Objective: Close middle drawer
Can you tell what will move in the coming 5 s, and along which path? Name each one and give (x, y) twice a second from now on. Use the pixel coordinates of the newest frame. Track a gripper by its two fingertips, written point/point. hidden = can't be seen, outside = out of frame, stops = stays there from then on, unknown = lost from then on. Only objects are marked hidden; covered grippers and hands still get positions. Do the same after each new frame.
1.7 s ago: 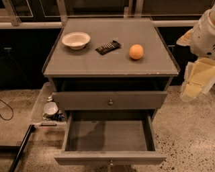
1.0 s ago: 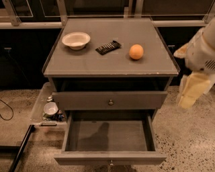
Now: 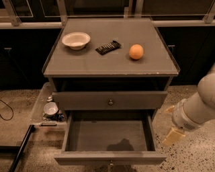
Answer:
robot gripper: (166, 112)/(165, 144) (165, 124)/(165, 143) (164, 137)/(165, 142) (159, 142)/(159, 146) (153, 147)/(154, 150) (147, 151)/(147, 154) (143, 155)/(144, 158) (141, 157)/(141, 160) (140, 160)/(140, 163) (138, 162)/(138, 166) (136, 163)/(137, 166)

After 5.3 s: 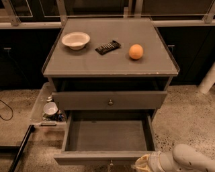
grey wooden drawer with metal knob: (110, 138) (110, 138) (110, 138) (110, 134) (110, 129) (110, 127) (110, 125) (110, 120) (110, 117) stops
robot gripper: (135, 163)/(136, 167) (135, 164)/(136, 167) (136, 160)/(138, 171) (136, 154)/(137, 170) (133, 149)/(132, 166) (131, 146)/(131, 153) (131, 139)/(132, 142) (133, 133)/(133, 136) (135, 125)/(136, 128) (135, 125)/(136, 128) (136, 123)/(136, 132)

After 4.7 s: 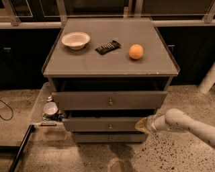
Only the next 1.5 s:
robot gripper: (135, 125)/(136, 128) (137, 121)/(137, 134) (139, 117)/(137, 141) (141, 115)/(138, 145)

